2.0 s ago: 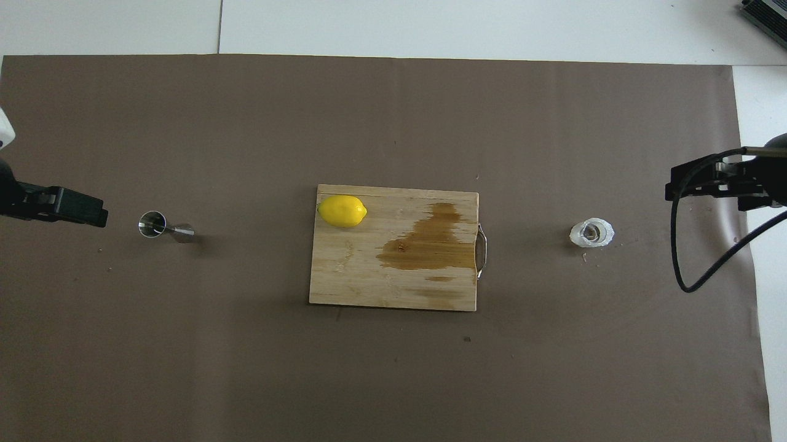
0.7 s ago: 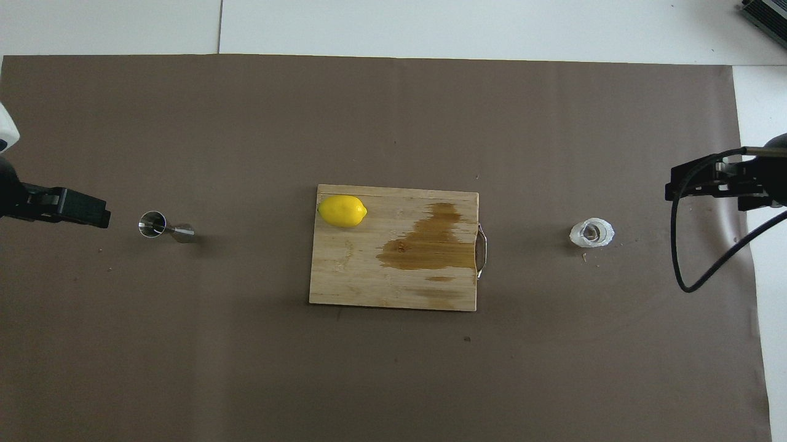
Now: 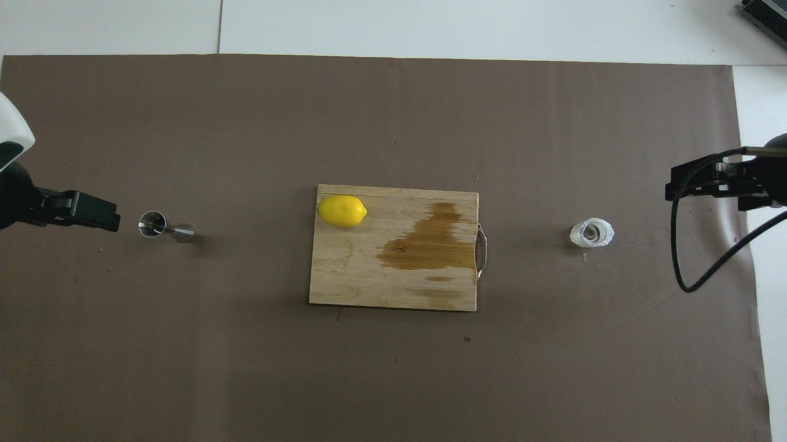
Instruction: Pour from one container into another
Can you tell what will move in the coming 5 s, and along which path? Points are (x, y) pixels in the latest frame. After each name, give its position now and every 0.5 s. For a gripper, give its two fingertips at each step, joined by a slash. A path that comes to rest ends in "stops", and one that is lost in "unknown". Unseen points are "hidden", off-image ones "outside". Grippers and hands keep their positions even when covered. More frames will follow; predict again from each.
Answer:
robot's left gripper: (112, 222)/(45, 218) (158, 230)/(106, 249) (163, 231)/(123, 267) (164, 232)/(130, 274) (147, 203)/(120, 251) (156, 192)/(133, 239) (166, 190)/(143, 235) (163, 206)/(135, 249) (163, 202)/(136, 244) (161, 195)/(138, 238) (160, 195)/(137, 238)

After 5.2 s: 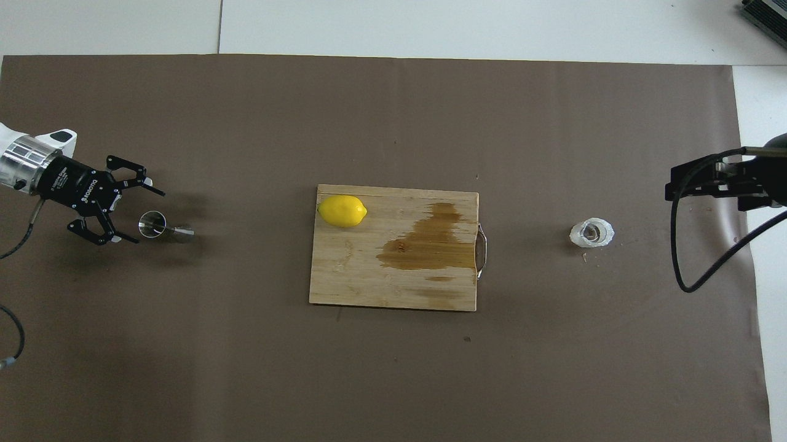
metal jigger: (166, 227) (166, 227) (166, 227) (166, 226) (167, 225) (170, 223) (187, 216) (240, 206) (313, 196) (379, 196) (418, 216)
robot's left gripper: (161, 196)/(138, 239) (163, 196)/(139, 239) (165, 201)/(144, 238) (165, 205)/(148, 236) (165, 209)/(151, 234) (166, 209)/(152, 233) (178, 199)/(165, 224) (240, 189)/(226, 217) (312, 173)/(303, 204) (380, 172)/(380, 201) (421, 195)/(425, 222)

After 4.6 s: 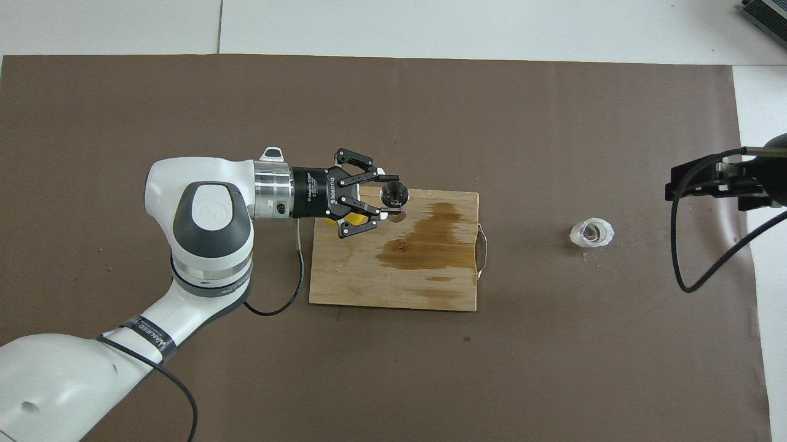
metal jigger: (395, 199) (426, 223) (430, 239) (427, 242) stops
robot's left gripper: (396, 178)/(398, 206) (427, 206)/(431, 233) (432, 221)/(436, 248) (429, 224)/(432, 251) (426, 220)/(428, 253) (433, 224)/(432, 274) (421, 220)/(412, 273) (372, 198)/(351, 246) (345, 193)/(310, 228) (318, 186)/(271, 202) (264, 208)/(207, 222)
robot's right gripper: (740, 202)/(671, 193) (740, 202)/(671, 193) (740, 202)/(671, 193) (738, 203)/(669, 194) (736, 201)/(667, 198) (730, 197)/(663, 197) (714, 188)/(653, 207) (690, 182)/(650, 228) (656, 183)/(637, 238) (622, 196)/(621, 245) (604, 210)/(605, 255)

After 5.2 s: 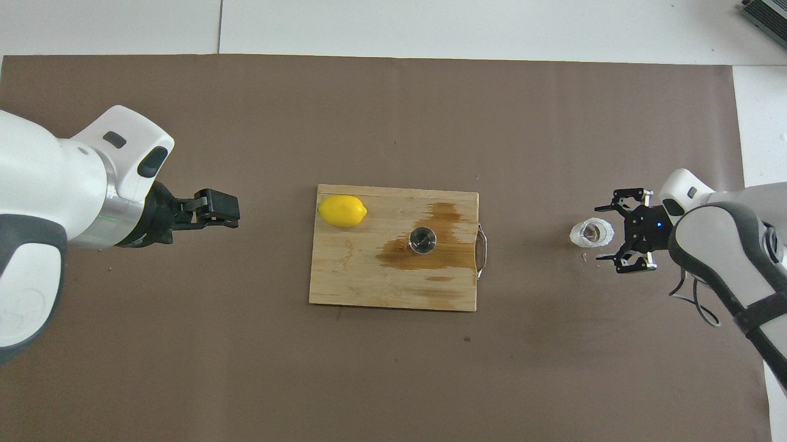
small clear glass: (592, 233) (592, 233) (590, 237) (579, 226) (535, 211) (477, 209) hidden (460, 220) (456, 221) stops
robot's left gripper: (230, 220)/(169, 235) (141, 223)/(79, 232) (121, 238)/(56, 246) (119, 245)/(53, 252) (91, 223)/(24, 233) (92, 219)/(22, 228) (97, 203)/(27, 211) (88, 204)/(19, 213) stops
robot's right gripper: (598, 213)/(600, 257) (587, 218)/(590, 261) (582, 229)/(583, 251) (571, 217)/(571, 240) (530, 201)/(529, 226) (475, 198)/(472, 225) (449, 204)/(451, 230) (447, 209)/(452, 235) (443, 210)/(453, 234) stops

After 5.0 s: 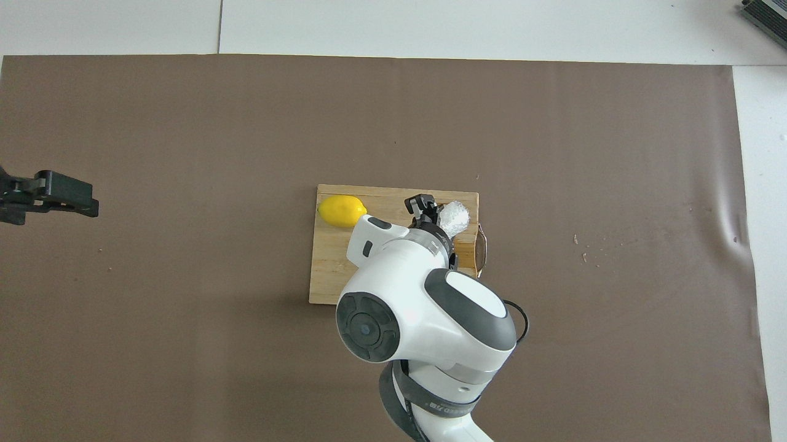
small clear glass: (451, 220) (455, 217) hidden (491, 219) (535, 231) (577, 239) (589, 236) stops
robot's right gripper: (439, 209)/(449, 234) (436, 208)/(444, 234) (452, 206)/(457, 233) (483, 206)/(487, 232) (529, 221)/(533, 244) (572, 231)/(576, 253) (591, 221)/(597, 264) (622, 184)/(619, 234) (667, 157)/(635, 208) (689, 165)/(626, 186) (701, 206)/(634, 199)

